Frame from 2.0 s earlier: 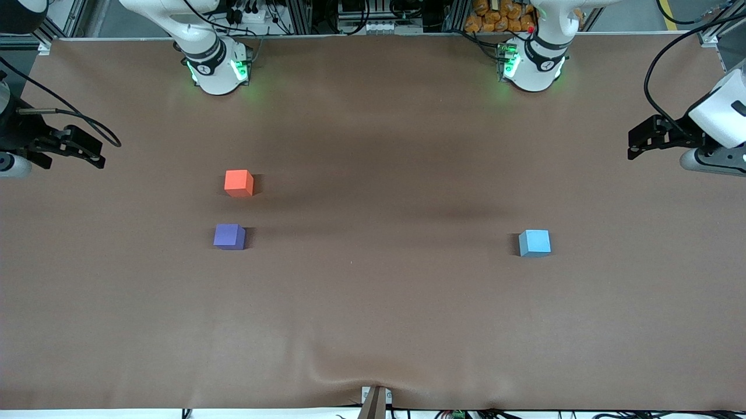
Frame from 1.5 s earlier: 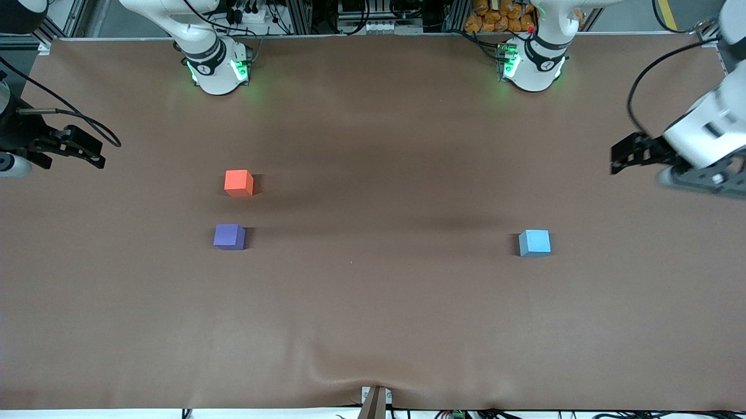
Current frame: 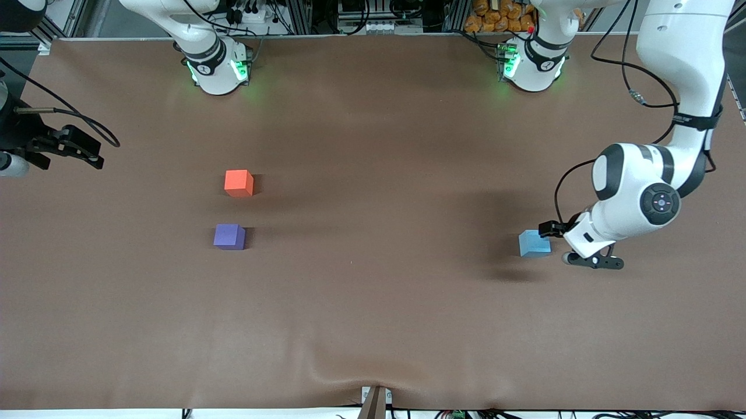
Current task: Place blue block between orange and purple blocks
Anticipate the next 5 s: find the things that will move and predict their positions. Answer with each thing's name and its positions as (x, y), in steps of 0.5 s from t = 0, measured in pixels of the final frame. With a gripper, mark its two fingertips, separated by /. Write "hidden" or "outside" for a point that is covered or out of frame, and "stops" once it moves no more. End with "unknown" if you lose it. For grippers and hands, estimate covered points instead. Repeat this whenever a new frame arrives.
light blue block: (535, 243) (535, 243) (535, 243) (535, 244) (535, 246) hidden hidden hidden (344, 190) stops
robot's left gripper: (543, 235)/(575, 239) (526, 241)/(556, 242) (517, 249)/(547, 250) (518, 249)/(548, 250) (524, 252)/(544, 253) (453, 234)/(473, 237) (342, 180)/(361, 182) (332, 182)/(362, 184) (376, 195)/(413, 192) (519, 213)/(562, 211) (605, 171)/(654, 173)
robot's right gripper: (51, 165)/(101, 165) (51, 165)/(101, 165) (53, 165)/(102, 165) (53, 165)/(102, 165) (53, 165)/(102, 165) (53, 165)/(102, 165) (54, 166)/(103, 165) (55, 167)/(104, 166) (54, 167)/(103, 166) (64, 173)/(112, 172) (148, 229)/(188, 225)

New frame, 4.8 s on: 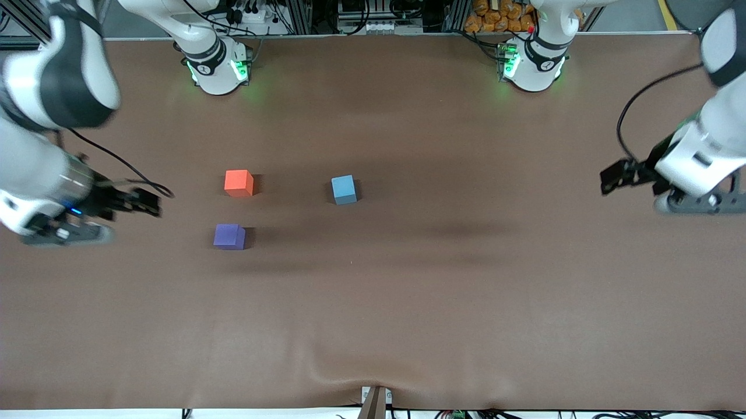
robot's left gripper: (603, 192)/(650, 192) (619, 149)/(670, 153) (632, 140)/(685, 144) (650, 132)/(704, 137) (643, 128)/(695, 134) (655, 131)/(707, 135) (654, 133)/(706, 137) (654, 134)/(706, 137) (652, 135)/(704, 138) stops
robot's right gripper: (113, 215)/(156, 212) (192, 241)/(230, 240) (243, 257)/(277, 258) (293, 238)/(325, 239) (324, 205)/(355, 202) (323, 202)/(353, 198) (334, 191)/(364, 186) (334, 189)/(364, 183) stops

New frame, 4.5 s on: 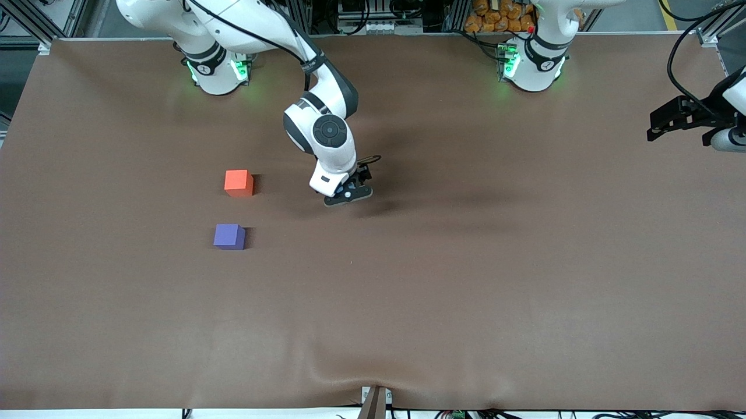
robot's right gripper: (331, 191)/(360, 184) (330, 191)/(359, 183) (329, 191)/(357, 183) (331, 196)/(348, 191) (240, 213)/(259, 210) (217, 204)/(235, 204) (215, 205)/(232, 205) (220, 207)/(237, 207) (220, 206)/(237, 207) (222, 207)/(238, 207) (203, 208)/(236, 208)

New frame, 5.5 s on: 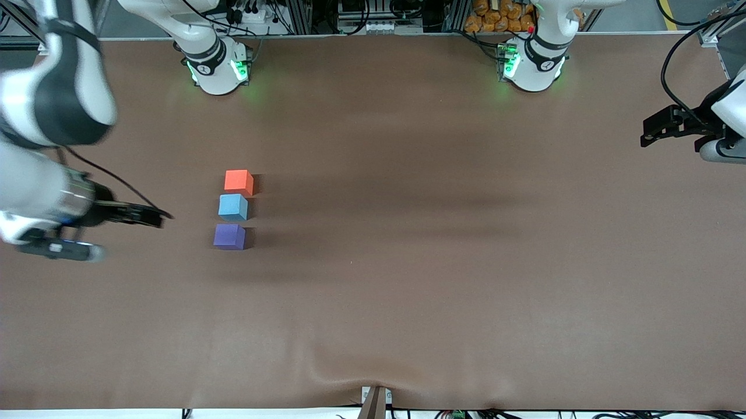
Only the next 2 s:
robot's right gripper: (117, 217)/(158, 223) (22, 185)/(68, 186) (25, 144)/(75, 142) stops

